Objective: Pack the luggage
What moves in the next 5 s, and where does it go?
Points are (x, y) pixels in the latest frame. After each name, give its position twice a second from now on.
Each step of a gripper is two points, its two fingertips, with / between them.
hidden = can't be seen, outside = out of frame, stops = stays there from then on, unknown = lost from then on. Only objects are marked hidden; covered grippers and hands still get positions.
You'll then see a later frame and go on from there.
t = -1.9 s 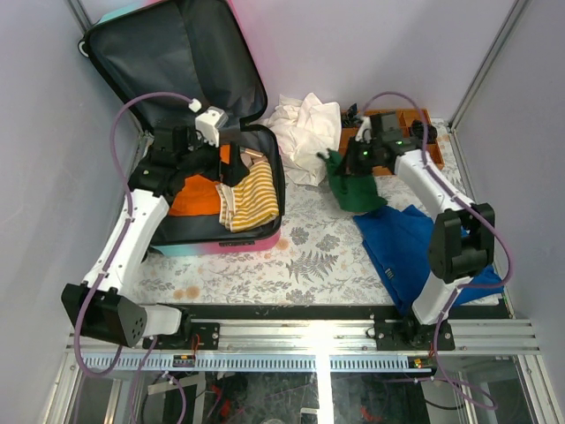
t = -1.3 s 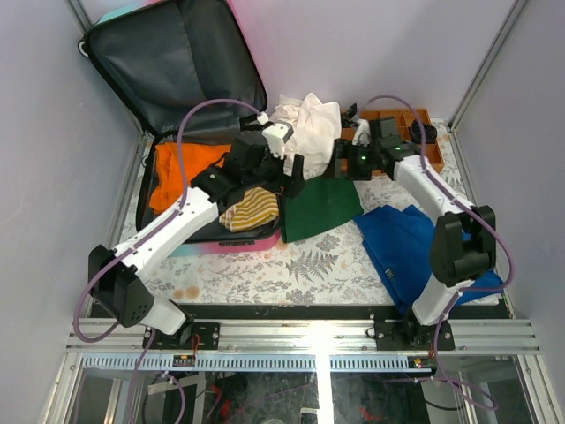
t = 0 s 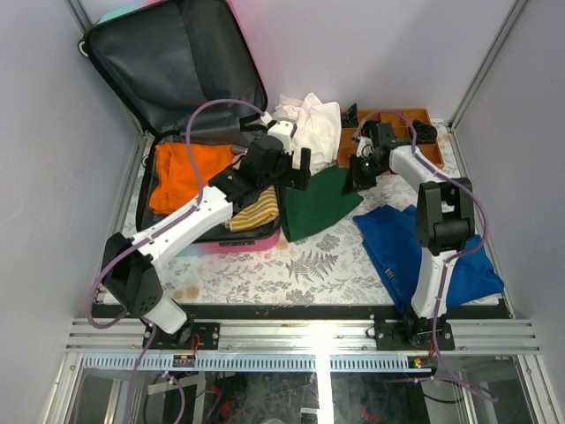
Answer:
green garment: (319, 202) (353, 198) (353, 198) (354, 198) (357, 192) (324, 168) (245, 163) (195, 196) (190, 212) stops
robot's left gripper: (278, 166)/(309, 173) (302, 191)/(332, 196) (302, 208)/(330, 208) (304, 213)/(330, 210) (326, 206)/(328, 206) (314, 154)/(316, 154) (206, 157)/(208, 157) (157, 194)/(159, 194) (157, 217)/(159, 217) (144, 213)/(164, 214) (154, 160)/(188, 170)
robot's right gripper: (345, 193)/(345, 193) (381, 191)/(381, 191) (383, 193)/(383, 193) (382, 193)/(383, 193) (382, 192)/(382, 192) (370, 157)/(371, 157) (263, 164)/(263, 164) (219, 196)/(219, 196) (219, 230)/(220, 230) (217, 233)/(232, 224) (270, 180)/(288, 166)

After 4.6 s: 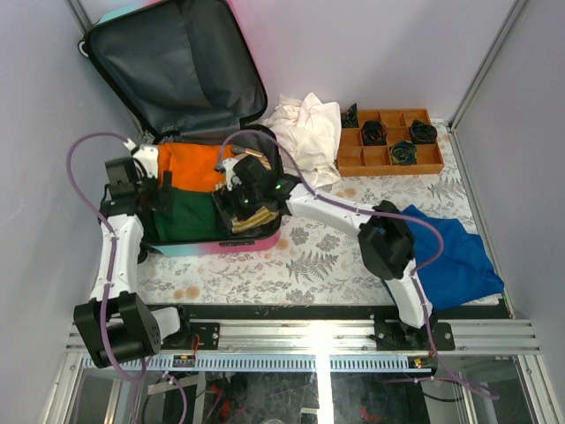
blue garment: (426, 256) (426, 256) (425, 256) (425, 255) (377, 227) (378, 224) (378, 224) (378, 224) (379, 222) (340, 208) (289, 190)
robot's left gripper: (135, 194)/(165, 197) (182, 156)/(214, 171) (236, 166)/(262, 187) (236, 174)/(262, 194) (249, 180)/(275, 196) (316, 198)/(343, 210) (309, 227)/(338, 227) (314, 234)/(340, 233) (341, 228)/(342, 228) (351, 205)/(352, 206) (303, 153)/(304, 154)
robot's right gripper: (217, 227)/(236, 213) (311, 173)/(329, 160) (397, 249)/(410, 238) (385, 251)/(397, 246) (334, 204)/(348, 200) (404, 187)/(427, 184) (417, 216)/(437, 216) (409, 229)/(427, 230) (406, 231)/(410, 232) (416, 206)/(416, 206) (367, 143)/(367, 142)

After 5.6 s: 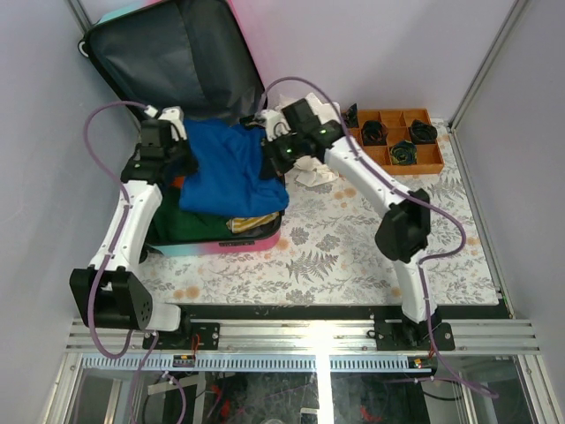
blue garment: (230, 170) (213, 187) stops
robot's left gripper: (192, 162)/(194, 162) (174, 184)/(175, 183) (162, 179)/(183, 178) (149, 133)/(182, 139) (144, 80)/(177, 90) (121, 5)/(158, 24) (135, 2)/(164, 26) (143, 3)/(161, 21) (148, 4)/(151, 7) (150, 9)/(151, 10) (150, 23)/(151, 24)
robot's right gripper: (261, 177)/(262, 176) (244, 198)/(245, 198) (243, 198)/(257, 188) (266, 163)/(283, 151) (279, 173)/(295, 164) (281, 175)/(296, 167) (280, 177)/(295, 170) (281, 179)/(295, 174) (281, 179)/(295, 173) stops

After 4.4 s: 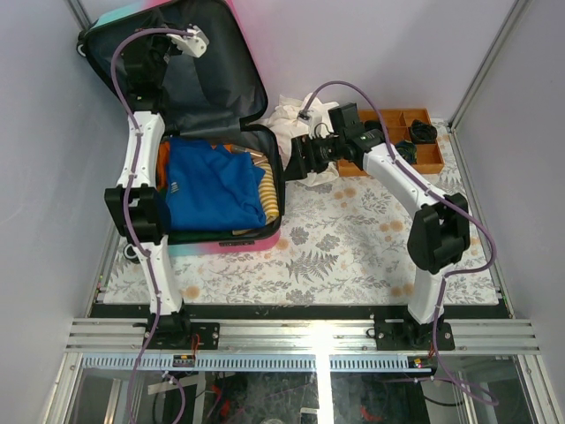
pink and teal suitcase: (190, 129) (188, 131) (186, 134) (188, 152) (196, 176) (198, 178) (199, 178) (200, 178) (202, 178) (210, 178) (215, 180)
robot's left gripper: (149, 7)/(150, 8) (149, 19)/(150, 20) (151, 50)/(152, 51) (160, 108)/(161, 109) (189, 204)/(192, 214) (193, 205)/(207, 230) (173, 194)/(201, 209) (158, 186)/(193, 194) (155, 179)/(190, 184) (150, 170)/(186, 173) (132, 167)/(168, 166)
robot's right gripper: (283, 179)/(296, 173) (284, 177)/(298, 170) (285, 179)/(299, 172) (292, 184)/(306, 175) (303, 203)/(318, 192) (301, 213)/(315, 206) (258, 207)/(268, 209) (243, 203)/(250, 211) (250, 205)/(250, 205) (281, 190)/(281, 190) (291, 204)/(291, 204)

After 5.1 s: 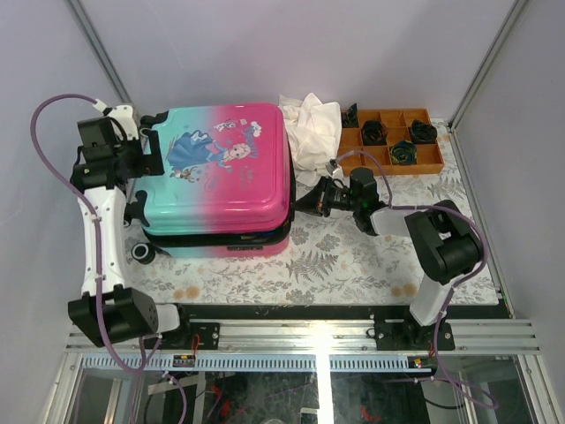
robot's left gripper: (123, 165)/(160, 162) (126, 184)/(160, 181) (146, 195)/(176, 200) (146, 179)/(175, 177) (128, 179)/(157, 168) (133, 193)/(163, 188) (142, 199)/(171, 208) (131, 179)/(156, 178) (106, 189)/(123, 187) (122, 207)/(133, 209) (196, 228)/(203, 236)
robot's right gripper: (292, 206)/(292, 206) (303, 214)/(307, 216) (315, 240)/(318, 239) (298, 253)/(301, 246) (281, 268)/(282, 260) (286, 251)/(287, 246) (307, 212)/(310, 208) (291, 246)/(293, 240) (275, 269)/(275, 263) (279, 242)/(281, 237) (307, 179)/(311, 175)

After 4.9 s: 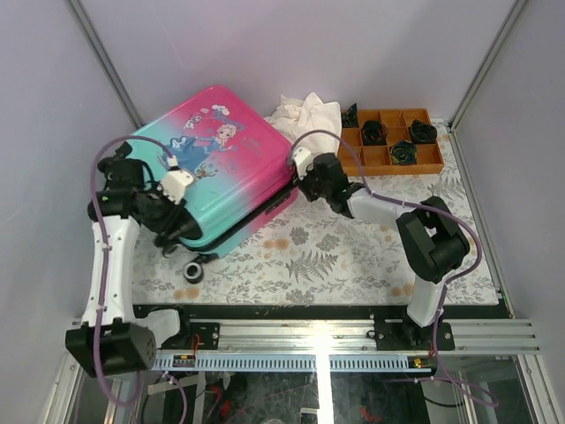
pink and teal suitcase: (211, 174) (232, 173) (255, 181) (256, 181) (256, 181) (256, 180) (262, 173) (273, 160) stops
crumpled white cloth: (306, 136) (311, 131) (313, 129) (313, 129) (313, 129) (314, 128) (316, 125) (321, 119) stops
robot's left gripper: (167, 219)/(175, 226) (240, 238)/(245, 245) (317, 222)/(323, 235) (233, 189)/(254, 214) (156, 205)/(191, 212) (169, 212)/(193, 218) (201, 195)/(217, 201) (190, 178)/(210, 183) (184, 186)/(208, 195) (181, 189)/(207, 198) (182, 192)/(207, 198)
robot's right gripper: (299, 188)/(303, 185) (329, 183)/(344, 170) (349, 198)/(370, 186) (337, 200)/(360, 186) (320, 232)/(341, 217) (314, 238)/(330, 228) (326, 206)/(342, 199) (346, 164)/(346, 164) (337, 185)/(360, 175) (332, 209)/(360, 196) (334, 202)/(352, 196)

